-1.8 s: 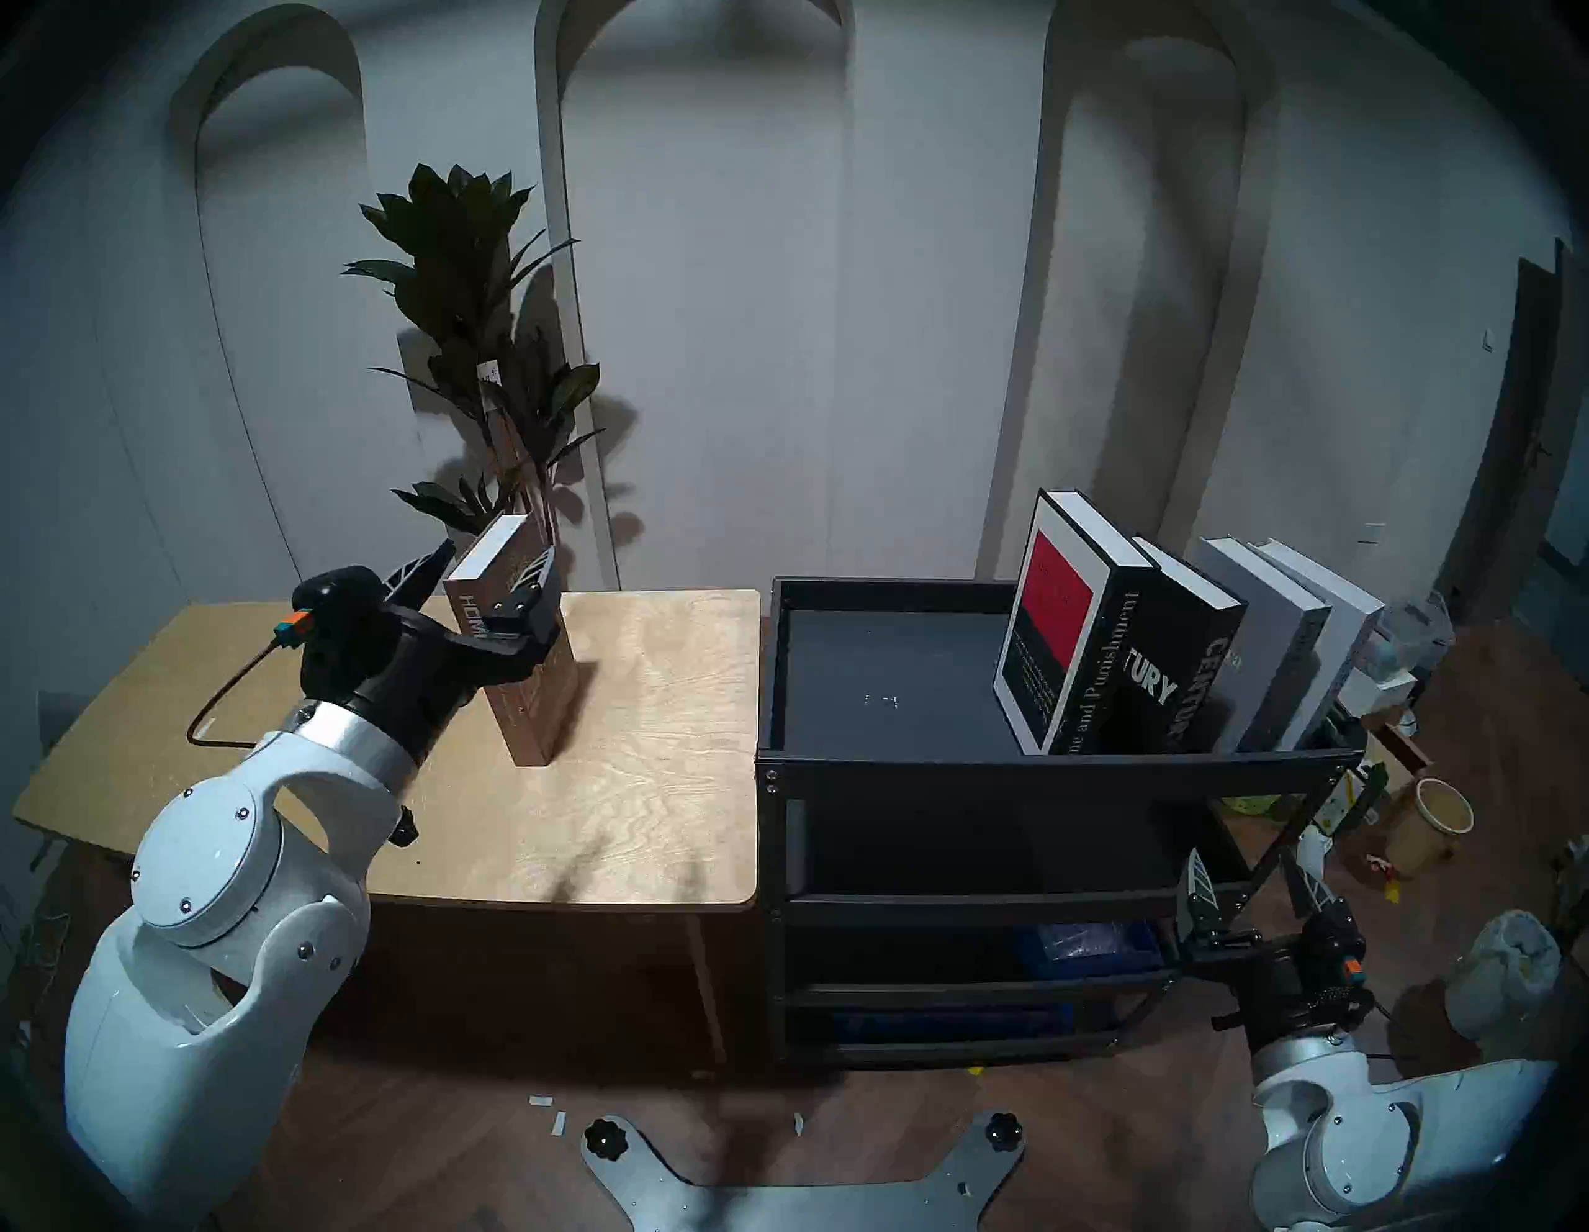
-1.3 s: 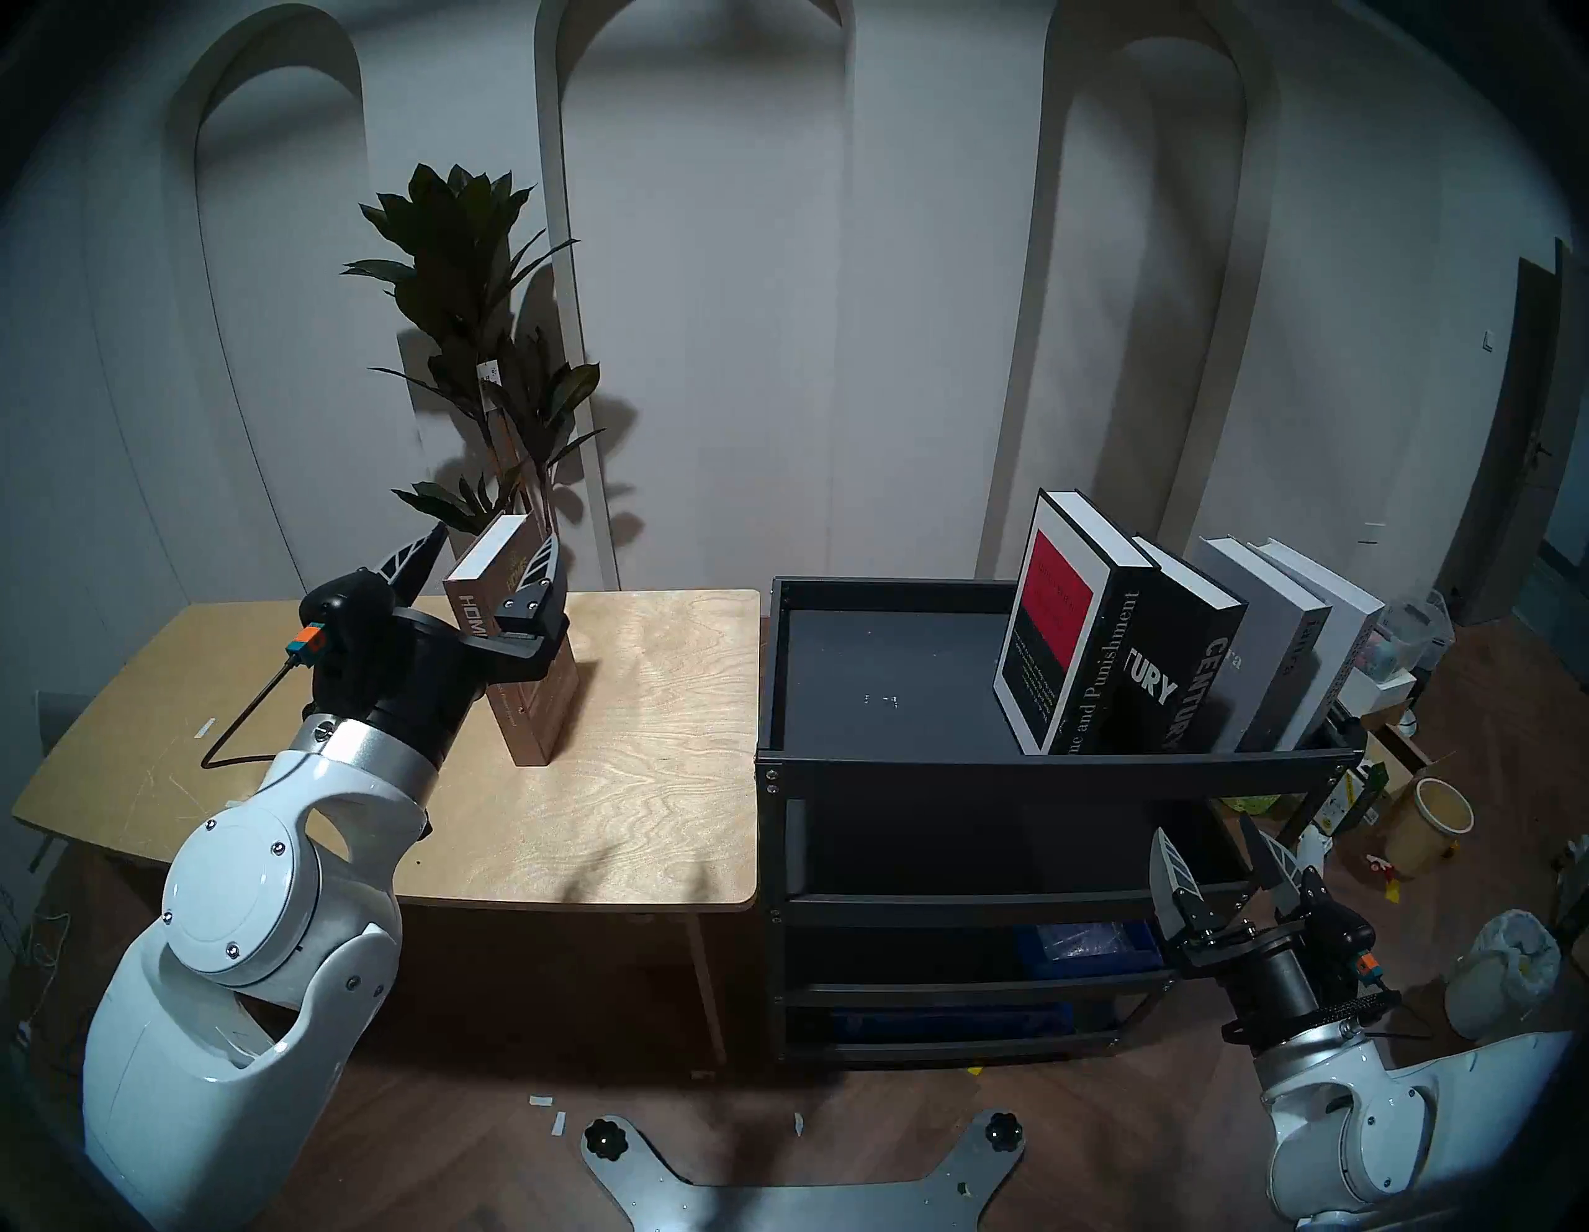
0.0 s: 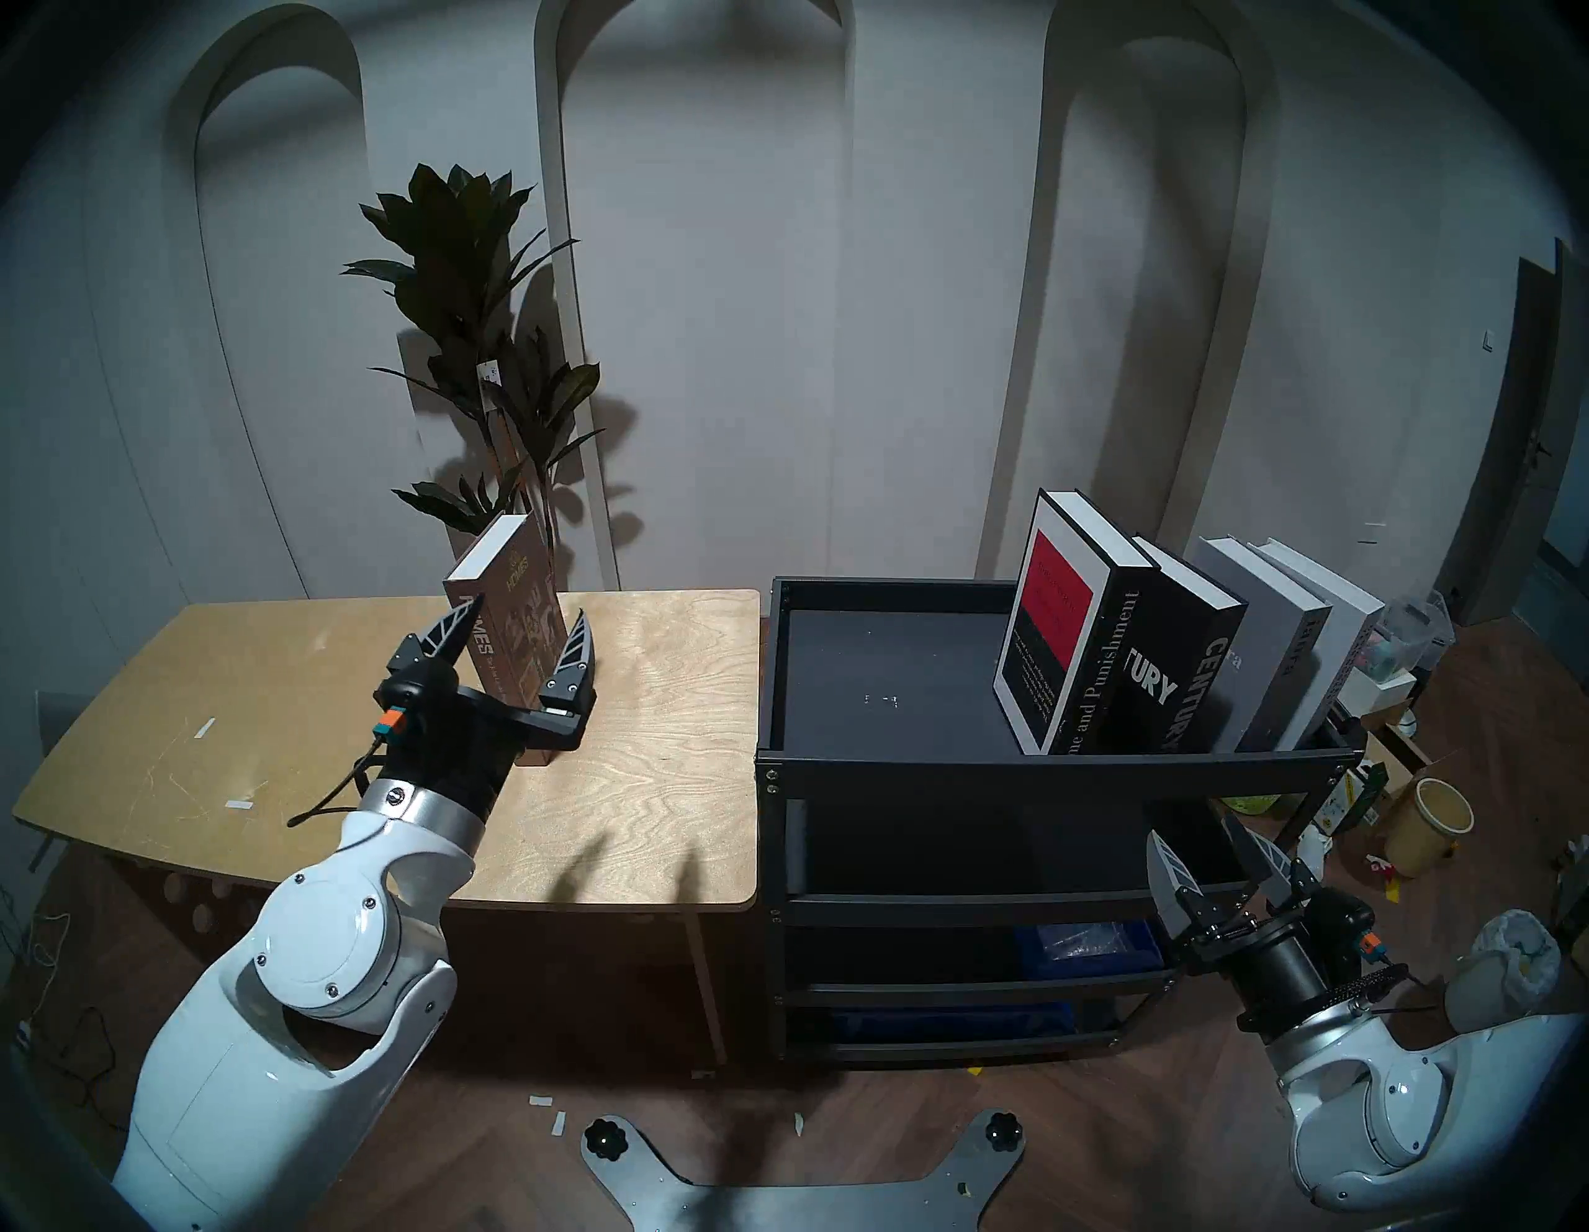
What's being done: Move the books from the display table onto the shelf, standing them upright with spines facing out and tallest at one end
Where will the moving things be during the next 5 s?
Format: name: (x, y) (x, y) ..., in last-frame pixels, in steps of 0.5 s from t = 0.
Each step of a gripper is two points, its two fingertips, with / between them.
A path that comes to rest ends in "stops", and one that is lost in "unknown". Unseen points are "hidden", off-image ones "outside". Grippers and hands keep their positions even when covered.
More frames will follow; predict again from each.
brown hardcover book: (516, 638) (516, 638) (516, 638) (516, 638) (516, 638) (522, 638) (536, 638) (563, 588) (593, 524) (662, 507) (734, 501)
robot's left gripper: (479, 601)/(574, 615) (403, 583)/(490, 590) (421, 587)/(500, 589) (414, 569)/(491, 573) (432, 573)/(505, 576) (447, 570)/(518, 574) (483, 572)/(511, 575) (518, 513)/(547, 515) (542, 440)/(574, 439) (606, 410)/(640, 407) (681, 380)/(717, 375)

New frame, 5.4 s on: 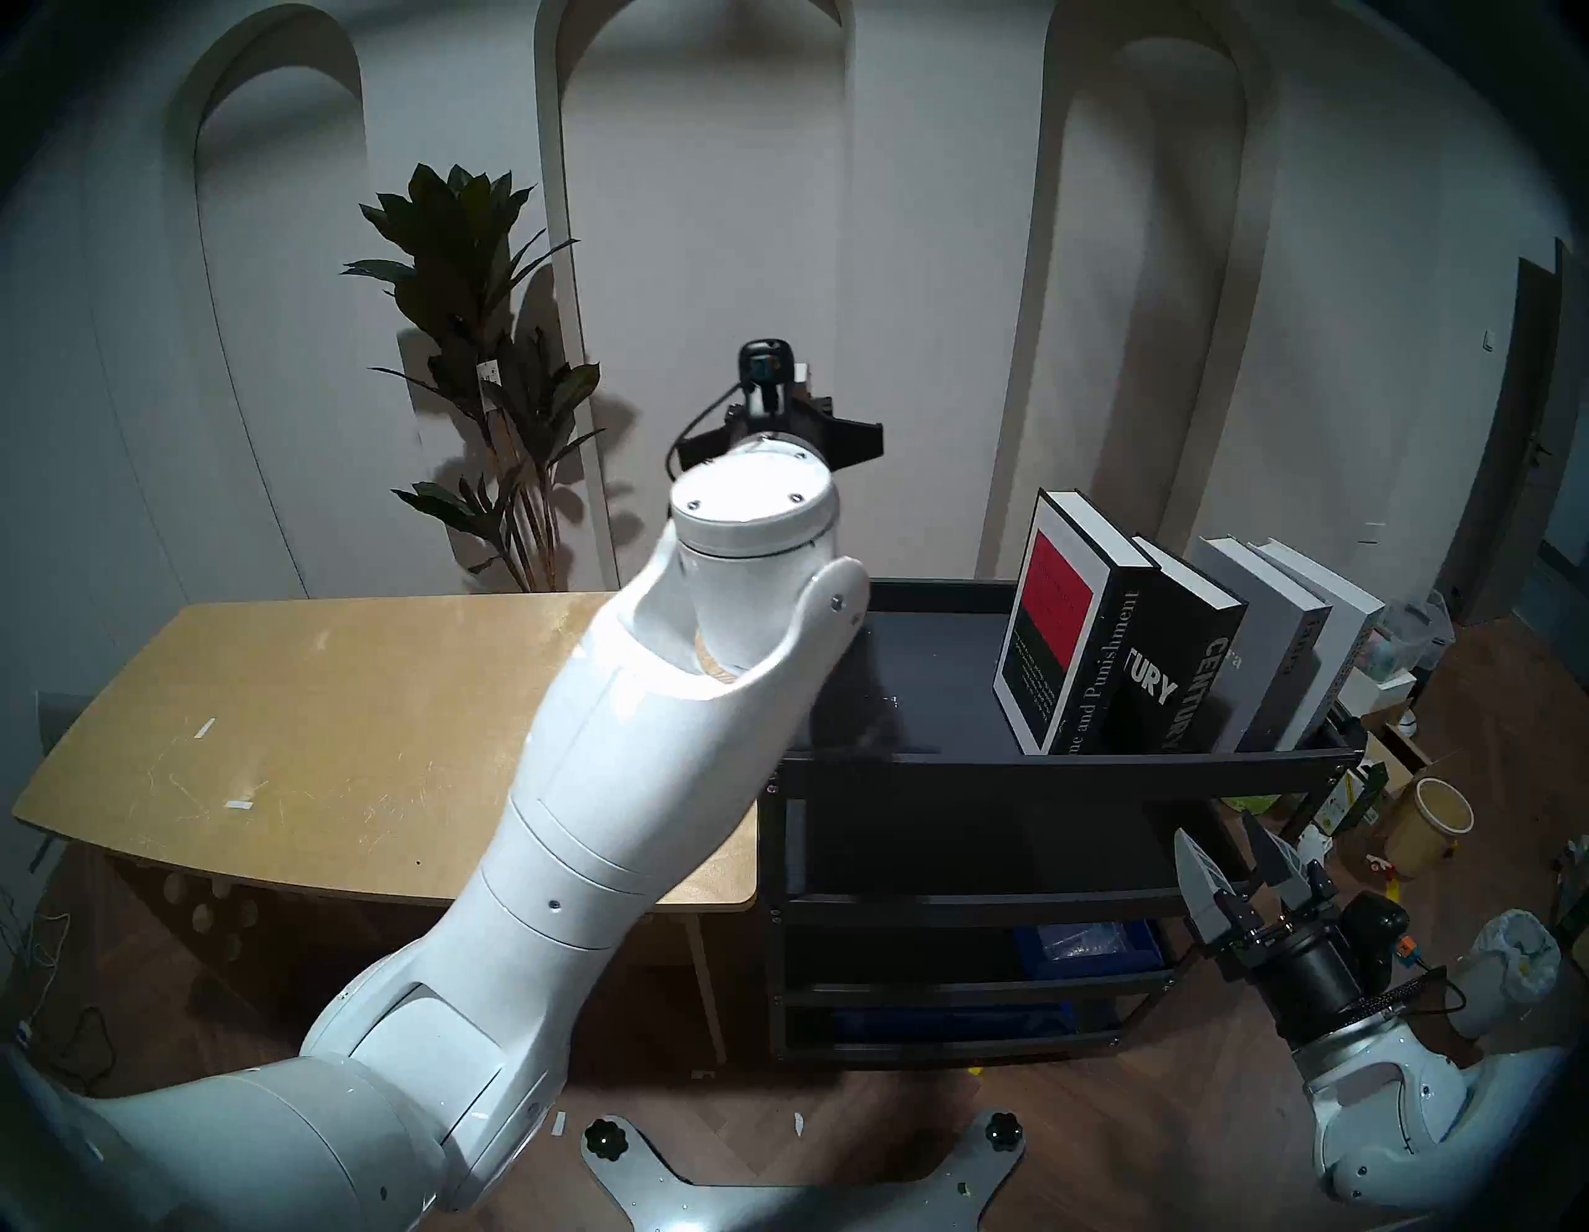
brown hardcover book: (790, 509) (831, 531) (871, 556) (891, 594) (920, 608) (939, 615) stops
robot's left gripper: (759, 400)/(795, 397) (814, 431)/(850, 429) (855, 461)/(891, 458) (877, 505)/(911, 503) (906, 521)/(941, 519) (919, 552)/(956, 553) (896, 563)/(975, 570) (899, 555)/(987, 564) (907, 522)/(999, 541) (869, 365)/(976, 373) (700, 219)/(811, 223)

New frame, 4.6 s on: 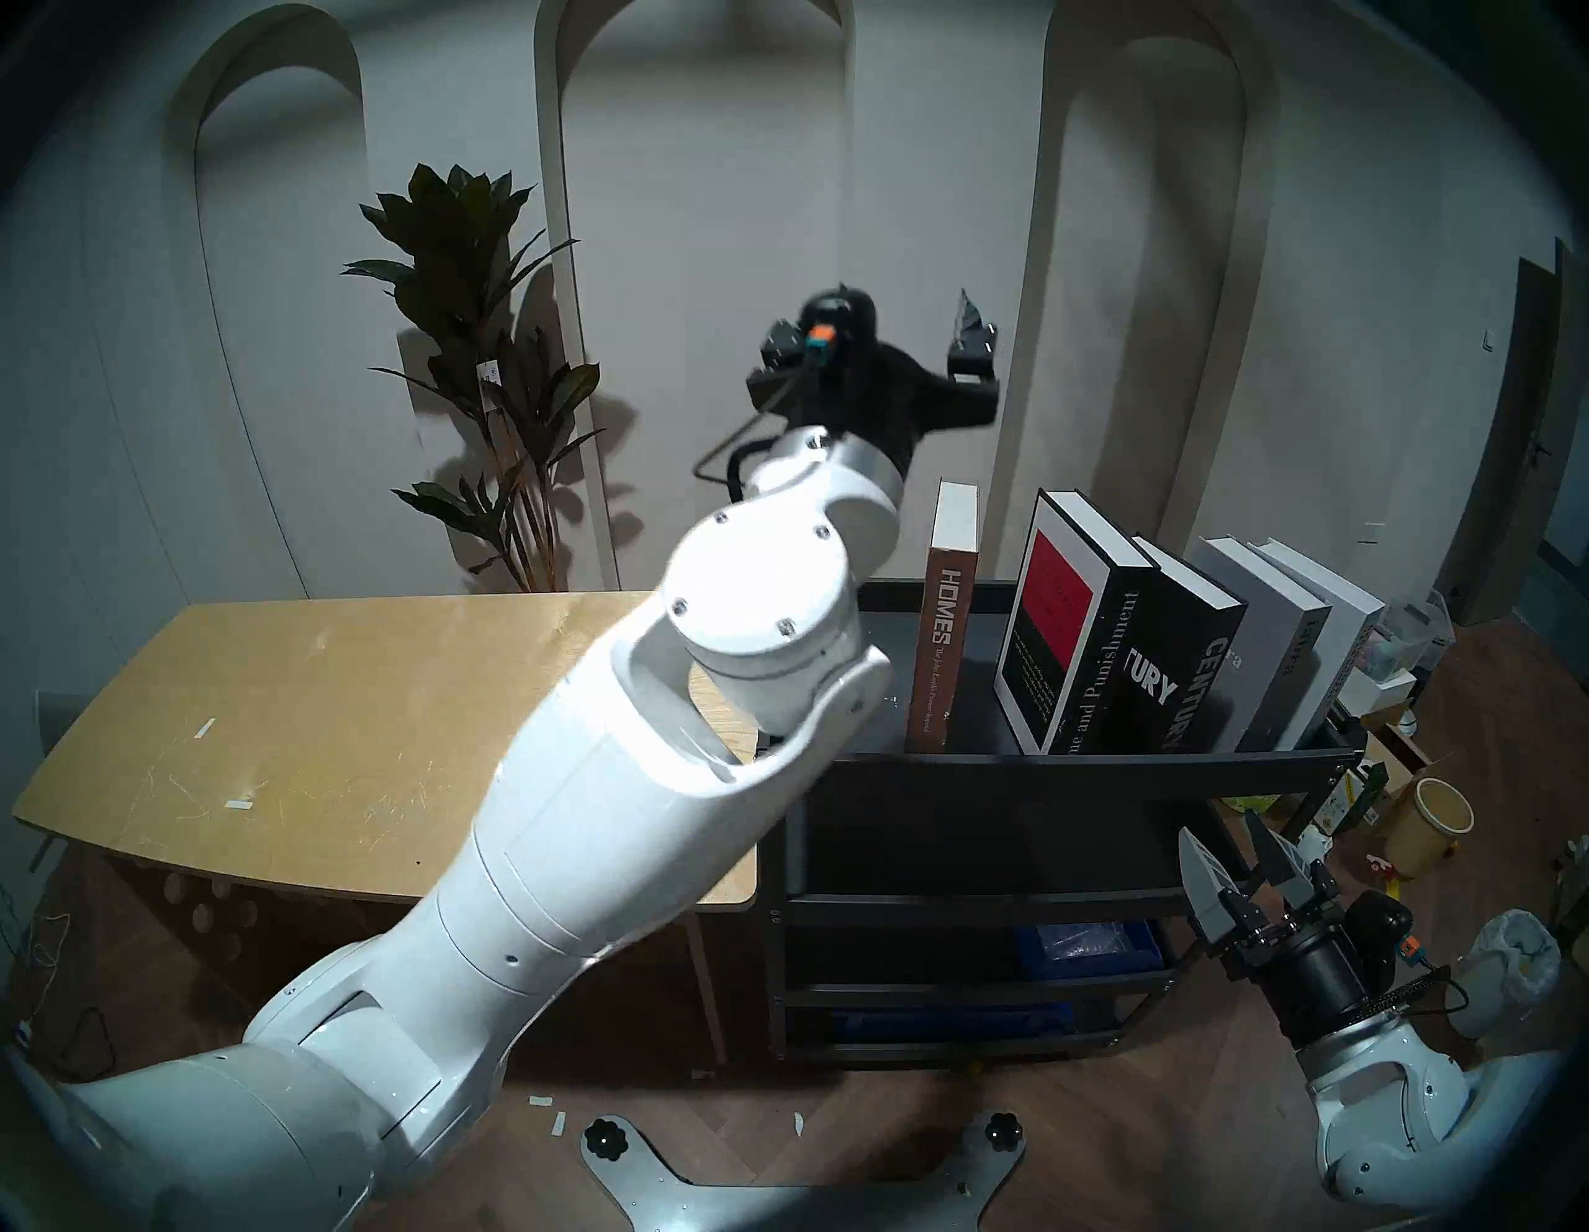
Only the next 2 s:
robot's left gripper: (845, 304)/(958, 307) (674, 251)/(781, 258) (568, 436)/(653, 453) (429, 528)/(509, 544) (383, 566)/(465, 580)

